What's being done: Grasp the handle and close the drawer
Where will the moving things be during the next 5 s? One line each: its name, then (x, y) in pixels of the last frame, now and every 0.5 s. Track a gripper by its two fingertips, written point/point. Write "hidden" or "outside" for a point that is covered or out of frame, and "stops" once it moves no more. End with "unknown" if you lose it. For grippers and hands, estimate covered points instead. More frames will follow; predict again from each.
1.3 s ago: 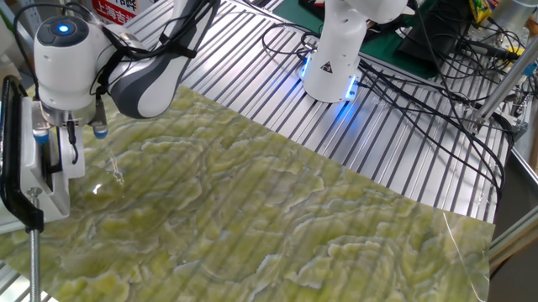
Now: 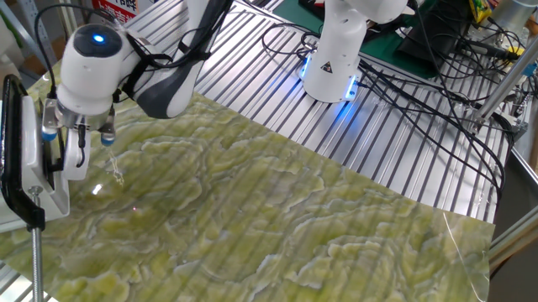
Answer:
gripper: (69, 161)/(69, 168) (71, 162)/(71, 168) (71, 162)/(70, 168) (71, 162)/(70, 168) (71, 162)/(70, 168) (69, 151)/(64, 182) (72, 157)/(67, 186) (73, 158)/(69, 186) (73, 156)/(71, 185) (78, 151)/(76, 181) (94, 134)/(94, 165)

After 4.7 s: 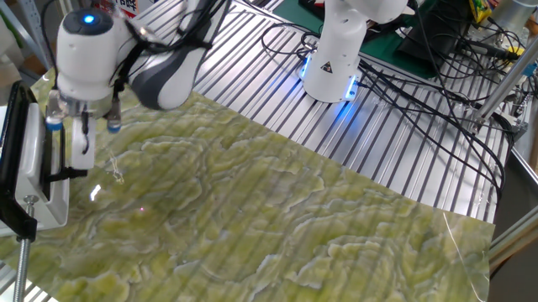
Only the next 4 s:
gripper: (84, 143)/(83, 173) (108, 130)/(110, 161) (120, 126)/(128, 154) (129, 116)/(139, 142) (136, 113)/(146, 140) (136, 110)/(150, 136) (147, 110)/(164, 135) (153, 110)/(177, 133) (153, 110)/(177, 133)

